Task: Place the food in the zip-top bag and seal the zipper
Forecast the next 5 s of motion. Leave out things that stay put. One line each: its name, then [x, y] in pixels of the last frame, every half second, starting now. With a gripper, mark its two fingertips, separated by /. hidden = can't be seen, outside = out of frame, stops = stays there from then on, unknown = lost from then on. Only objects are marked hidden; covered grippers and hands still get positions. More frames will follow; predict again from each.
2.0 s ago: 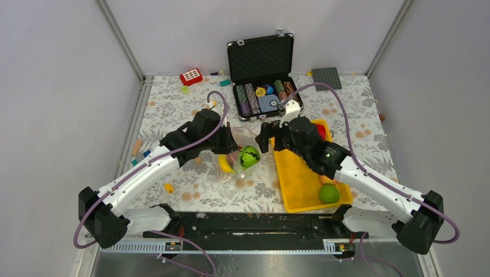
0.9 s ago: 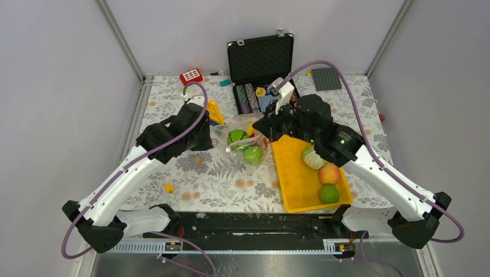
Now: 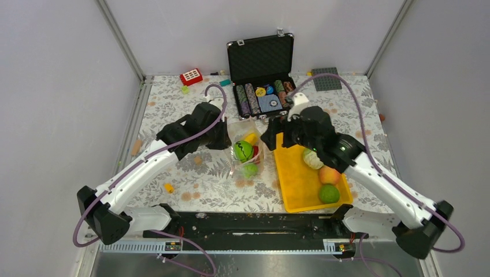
pale green toy cabbage: [314, 158] [314, 158] [315, 158] [315, 156] [310, 150] [300, 138] [265, 137] [252, 144] [253, 148] [252, 153] [250, 159]
robot's right gripper: [261, 136]/[282, 129] [299, 135]/[322, 140] [305, 147]/[327, 151] [306, 147]/[327, 151] [316, 150]/[319, 151] [302, 133]/[307, 134] [263, 134]/[265, 129] [250, 136]/[255, 132] [252, 143]/[266, 135] [250, 144]/[269, 132] [268, 133]/[290, 123]

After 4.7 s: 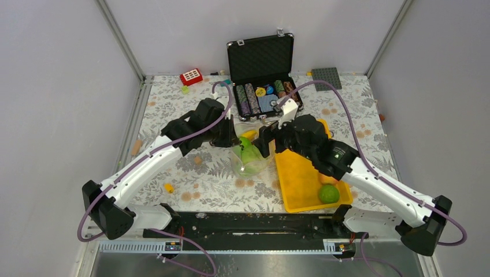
red toy bell pepper: hidden [316, 138] [316, 138] [316, 138] [316, 137] [316, 137] [315, 139] [313, 141] [293, 133] [255, 151] [252, 144]
robot's right gripper: [254, 141]/[273, 129] [290, 123]/[314, 121] [301, 132]/[323, 131] [305, 132]/[326, 131] [303, 131]/[323, 129] [305, 132]/[325, 129] [306, 136]/[322, 133] [307, 136]/[324, 135] [284, 129]/[297, 125] [246, 155]/[253, 142] [243, 143]/[257, 132]

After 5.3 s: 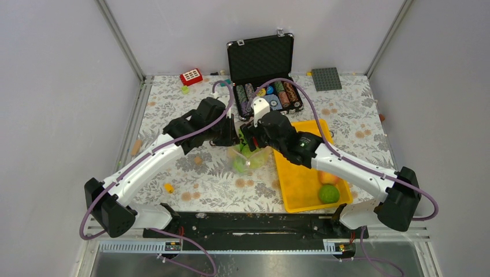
clear zip-top bag: [248, 151] [244, 148] [243, 148] [243, 147] [244, 145] [245, 143] [240, 149] [237, 153] [234, 147] [227, 152] [227, 152]
striped toy watermelon: [245, 141] [241, 141] [239, 139] [238, 138] [238, 138] [237, 138] [233, 143] [230, 146] [225, 141] [218, 142] [218, 143]
yellow toy banana: [234, 152] [227, 151] [226, 150] [230, 146] [237, 139] [244, 132] [241, 135] [237, 138] [223, 148] [209, 152] [210, 153]
small light green fruit: [240, 165] [234, 165] [232, 164] hidden hidden hidden hidden hidden [214, 145] stops
pale green toy cabbage: [256, 158] [251, 156] [250, 156] [250, 154] [252, 152] [254, 149] [251, 153] [248, 155] [241, 150] [232, 154] [233, 154]
red toy bell pepper: [252, 142] [253, 143] [251, 148] [248, 150] [243, 151] [239, 152] [237, 159] [236, 163] [233, 157] [222, 161] [224, 161]
robot's left gripper: [239, 141]/[239, 141] [240, 137]/[240, 137] [240, 136]/[240, 136] [240, 136]/[240, 136] [236, 136]/[236, 136] [225, 139]/[226, 139] [217, 142]/[233, 142] [219, 133]/[225, 133] [221, 126]/[221, 126] [224, 128]/[224, 128] [226, 129]/[226, 129]
robot's right gripper: [245, 137]/[261, 126] [246, 140]/[265, 126] [244, 142]/[264, 128] [264, 143]/[274, 140] [262, 137]/[262, 137] [258, 124]/[258, 124] [248, 136]/[248, 136] [247, 137]/[247, 137] [247, 146]/[262, 131] [297, 142]/[321, 143] [319, 164]/[342, 171]

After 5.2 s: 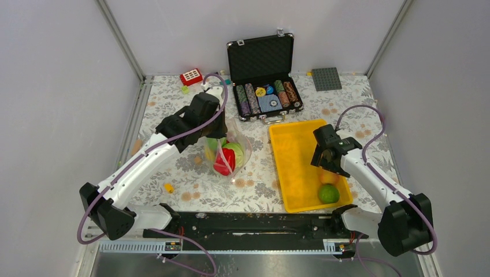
orange toy peach: [328, 174] [328, 174] [325, 174] [305, 153] [253, 142] [239, 143] [243, 144] stops
robot's right gripper: [320, 165]/[343, 173] [318, 165]/[339, 174] [319, 166]/[336, 172] [299, 147]/[314, 151] [247, 142]/[255, 132] [230, 144]/[242, 134] [232, 138]/[247, 129] [229, 139]/[249, 127] [235, 141]/[254, 129] [292, 143]/[316, 144] [320, 181]/[344, 189]

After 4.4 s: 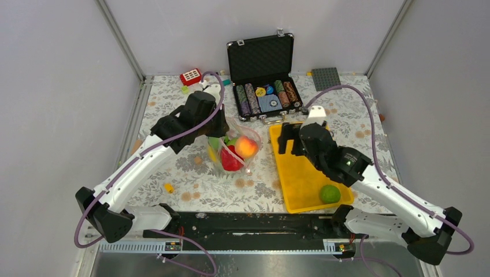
green toy lime: [330, 194] [330, 194] [327, 194] [322, 192] [309, 171] [276, 144] [245, 133] [238, 136] [232, 139] [228, 141] [228, 144]
robot's right gripper: [279, 139]/[303, 137] [320, 178]/[344, 185] [316, 187]/[339, 194] [315, 191]/[330, 195] [302, 167]/[318, 170] [264, 149]/[275, 144] [233, 140]/[244, 133] [230, 138]/[245, 131] [223, 149]/[236, 137] [220, 143]/[235, 132] [218, 151]/[236, 136]

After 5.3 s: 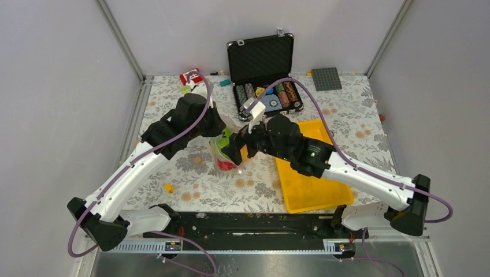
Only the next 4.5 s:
clear zip-top bag: [233, 145] [231, 144] [231, 144] [237, 147] [243, 150] [245, 155] [240, 158] [224, 151] [225, 151] [226, 146]
small light green fruit: [215, 142] [211, 142] [212, 142] [232, 156] [254, 171] [260, 172] [259, 171] [222, 175] [215, 171] [217, 169]
pale green toy cabbage: hidden hidden hidden hidden [260, 155] [261, 156] [258, 158] [232, 163] [232, 161] [233, 159]
red toy bell pepper: [227, 158] [228, 158] [227, 158] [231, 159] [236, 159] [240, 167] [240, 170] [212, 159] [214, 155] [216, 153]
orange toy peach: [245, 151] [242, 144] [242, 146] [245, 145] [247, 142] [245, 146] [241, 152] [229, 153] [234, 151] [235, 148]
green toy lime: [228, 146] [229, 145] [227, 145] [227, 142] [227, 139] [233, 147] [230, 153] [224, 139] [230, 138] [229, 134]
robot's left gripper: [225, 125]/[225, 125] [224, 124]/[224, 124] [224, 124]/[224, 124] [225, 114]/[225, 114] [224, 113]/[232, 113] [208, 129]/[224, 126] [218, 138]/[218, 138] [230, 116]/[230, 116] [235, 120]/[251, 120] [203, 143]/[219, 151]
robot's right gripper: [221, 149]/[238, 132] [239, 154]/[256, 138] [248, 144]/[258, 139] [249, 135]/[249, 135] [249, 140]/[249, 140] [251, 140]/[251, 140] [248, 143]/[248, 143] [233, 152]/[233, 152] [237, 150]/[237, 150] [242, 139]/[242, 139]

